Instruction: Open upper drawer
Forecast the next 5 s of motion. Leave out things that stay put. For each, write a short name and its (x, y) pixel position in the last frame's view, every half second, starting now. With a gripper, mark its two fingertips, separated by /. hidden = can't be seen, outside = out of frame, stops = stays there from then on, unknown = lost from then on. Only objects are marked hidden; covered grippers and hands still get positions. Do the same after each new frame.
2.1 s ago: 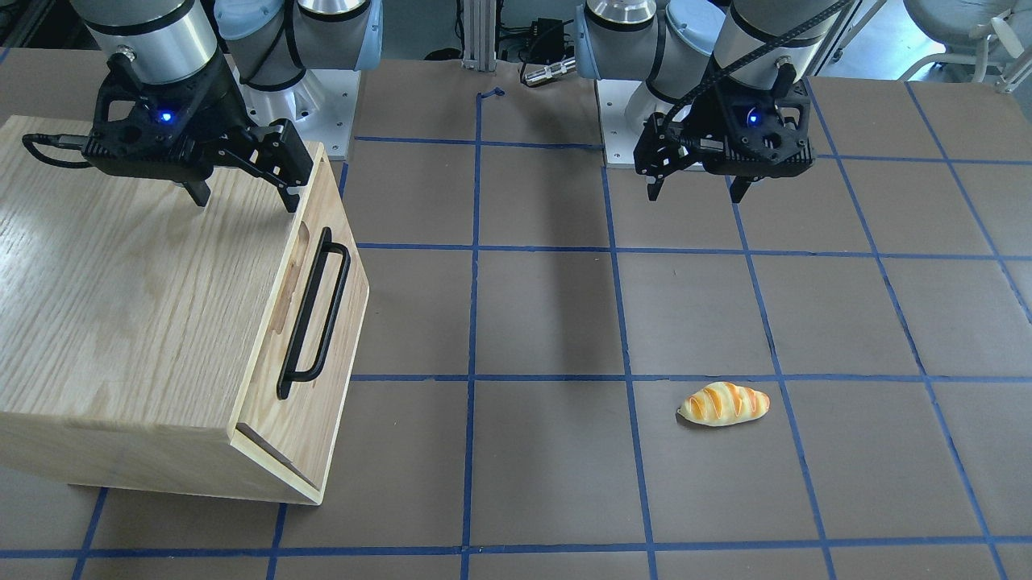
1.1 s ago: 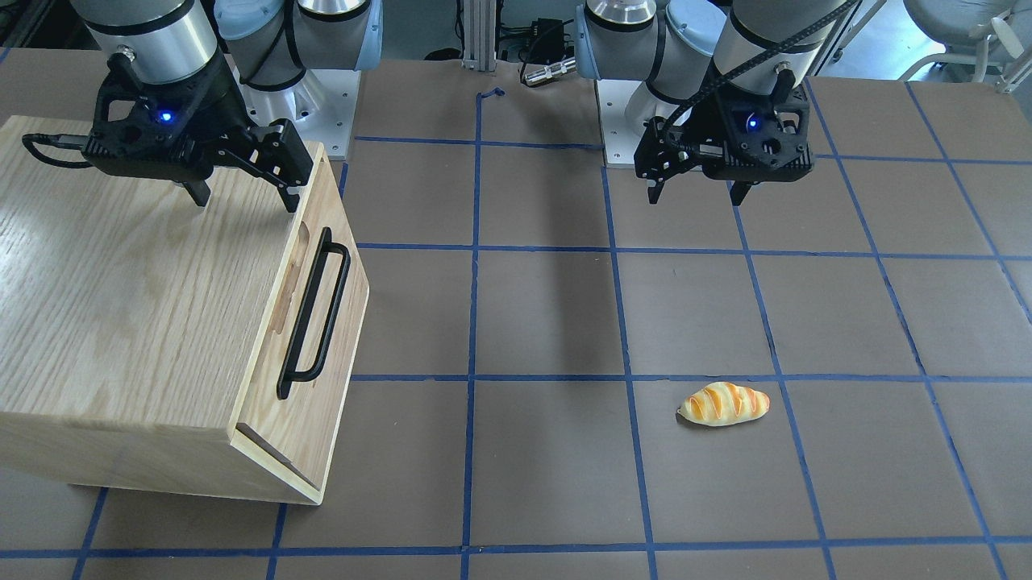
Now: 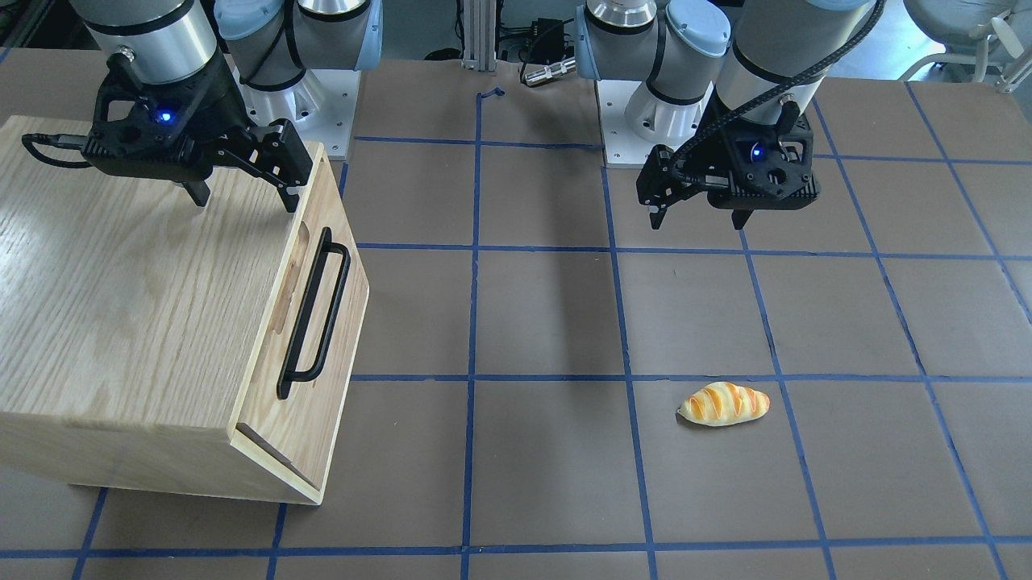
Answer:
robot's left gripper: (732, 223)/(657, 224) (717, 242)/(645, 244) (657, 275)/(585, 272) (596, 304)/(522, 296) (529, 312)/(455, 305) (493, 313)/(416, 305) (466, 311)/(389, 300) (446, 320)/(368, 309) (417, 313)/(340, 303) (401, 319)/(325, 308) (401, 321)/(325, 310)

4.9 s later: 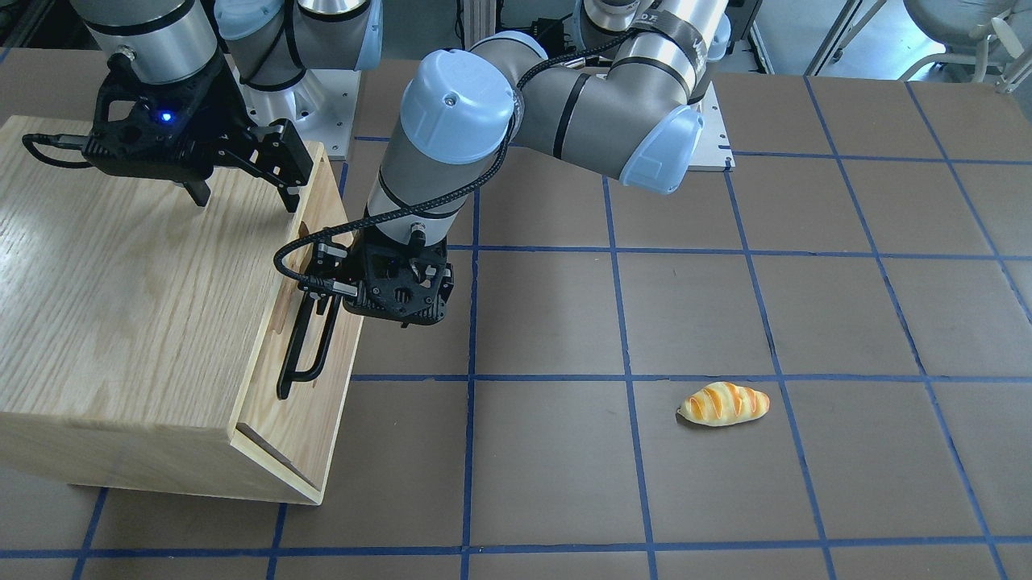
wooden upper drawer with black handle: (190, 309) (190, 309) (190, 309) (191, 309) (196, 309) (204, 310) (214, 311) (235, 313) (259, 314) (284, 315) (310, 317)
robot's left gripper: (401, 321)/(325, 310) (401, 321)/(326, 311) (403, 323)/(328, 313) (406, 325)/(331, 315) (411, 324)/(336, 314) (421, 326)/(345, 317) (433, 331)/(357, 322) (454, 340)/(378, 331) (480, 346)/(404, 340) (505, 355)/(428, 350) (521, 361)/(445, 356)

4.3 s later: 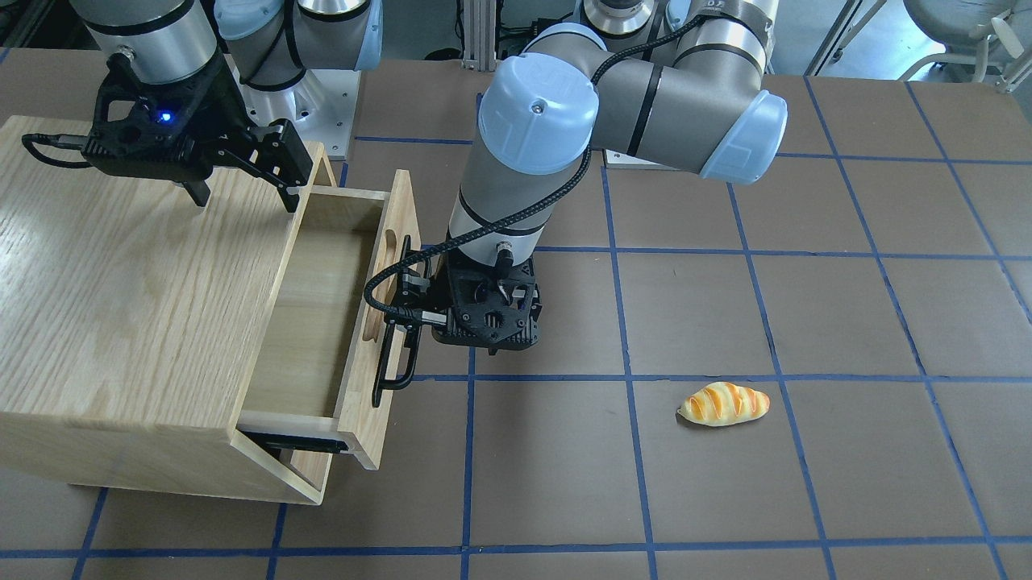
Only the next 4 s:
wooden upper drawer with black handle: (271, 314) (297, 316) (323, 317) (349, 319) (364, 320) (368, 321) stops
robot's left gripper: (490, 349)/(413, 343) (516, 359)/(440, 355) (538, 366)/(462, 363) (562, 368)/(487, 366) (579, 372)/(504, 369) (592, 372)/(517, 369) (623, 332)/(544, 332) (712, 279)/(629, 283) (758, 247)/(679, 252)

